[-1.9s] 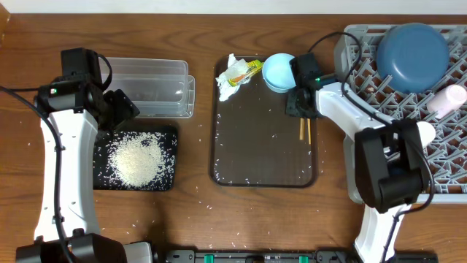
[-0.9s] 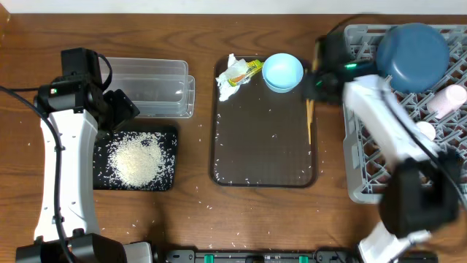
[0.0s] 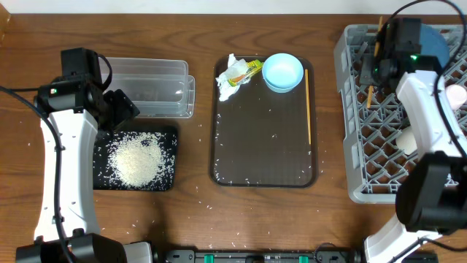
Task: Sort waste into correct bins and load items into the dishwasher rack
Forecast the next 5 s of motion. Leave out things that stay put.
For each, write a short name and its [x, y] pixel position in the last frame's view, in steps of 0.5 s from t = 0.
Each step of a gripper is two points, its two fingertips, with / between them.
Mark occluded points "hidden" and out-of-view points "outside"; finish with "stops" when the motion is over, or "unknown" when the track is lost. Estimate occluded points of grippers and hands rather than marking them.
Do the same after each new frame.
wooden chopstick: [374, 62] [365, 65] [362, 66] [362, 66] [362, 66] [362, 66] [360, 66] [356, 68] [354, 69] stops
right gripper: [371, 73]/[376, 74] [360, 73]/[371, 75] [365, 66]/[377, 68] [357, 67]/[368, 69] [355, 72]/[365, 75] [355, 74]/[364, 77] [356, 75]/[362, 77] [353, 70]/[359, 72] stops

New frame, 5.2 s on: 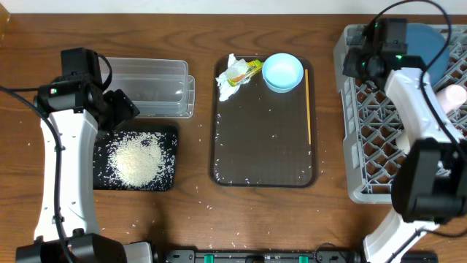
wooden chopstick: [308, 107] [308, 107] [308, 107] [308, 107] [308, 107] [308, 107] [310, 103] [314, 94] [375, 53] [383, 69] [377, 94]
right gripper: [350, 69]/[359, 72] [320, 78]/[330, 79] [288, 100]/[300, 100] [293, 101]/[307, 101] [296, 104]/[309, 104] [302, 104]/[311, 104] [307, 100]/[312, 100] [312, 88]/[317, 88] [372, 60]/[377, 61] [377, 62]/[384, 64] [358, 66]/[369, 65]

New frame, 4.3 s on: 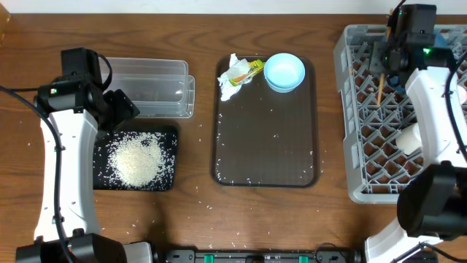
wooden chopstick: [385, 57] [379, 88] [377, 94] hidden hidden [377, 94] stops
left gripper: [137, 113]/[123, 95] [137, 113]/[123, 95] [137, 113]/[123, 95] [137, 113]/[123, 95] [137, 113]/[123, 95] [137, 110]/[121, 92] [155, 111]/[140, 92] [219, 111]/[215, 88] [259, 96]/[260, 72] [278, 82]/[281, 60] [285, 81]/[287, 62]
right gripper: [382, 61]/[387, 62] [369, 64]/[381, 66] [330, 70]/[337, 59] [276, 87]/[278, 71] [276, 88]/[276, 71] [347, 78]/[352, 62] [364, 77]/[370, 60] stops

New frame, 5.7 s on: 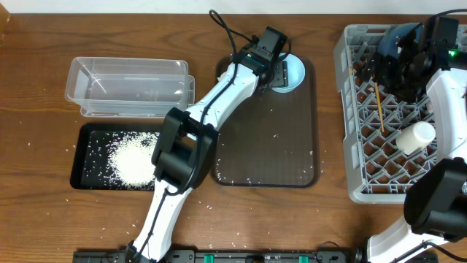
small light blue bowl: [285, 72] [282, 76] [276, 108] [273, 111] [272, 112] [272, 112] [272, 112] [272, 112] [272, 113] hidden hidden
left gripper: [279, 83]/[280, 70] [269, 94]/[274, 85] [260, 117]/[267, 110] [245, 104]/[250, 88] [211, 94]/[212, 74] [165, 86]/[158, 67] [119, 77]/[105, 59] [100, 74]/[84, 56] stops
right gripper: [363, 77]/[370, 60] [363, 77]/[370, 60] [363, 77]/[370, 60] [363, 77]/[370, 60] [347, 79]/[354, 62] [321, 83]/[328, 66] [294, 87]/[302, 70] [248, 109]/[259, 97] [237, 126]/[250, 118] [248, 129]/[259, 123] [251, 132]/[260, 126]

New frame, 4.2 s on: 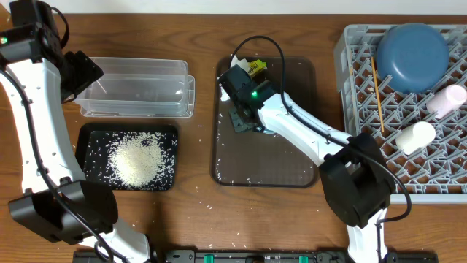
small light blue bowl: [271, 113] hidden hidden [281, 108] [395, 85] [435, 91] [449, 104] [464, 117] [466, 121] [466, 126] [466, 133]
right gripper: [246, 128]/[258, 121] [249, 130]/[259, 124] [252, 131]/[259, 127] [260, 120]/[266, 116] [377, 86]/[382, 82] outside outside outside outside outside outside

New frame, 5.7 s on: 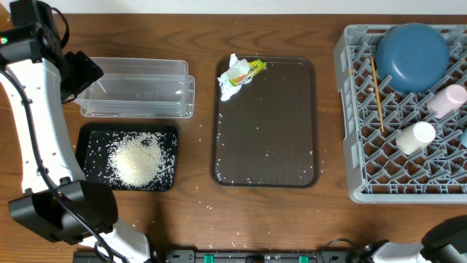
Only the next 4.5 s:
left gripper: [100, 74]/[84, 56] [100, 74]/[84, 56] [100, 74]/[84, 56] [100, 74]/[84, 56] [100, 74]/[84, 56] [100, 74]/[84, 56] [100, 74]/[84, 56] [100, 73]/[84, 55] [98, 66]/[81, 49] [177, 57]/[166, 36]

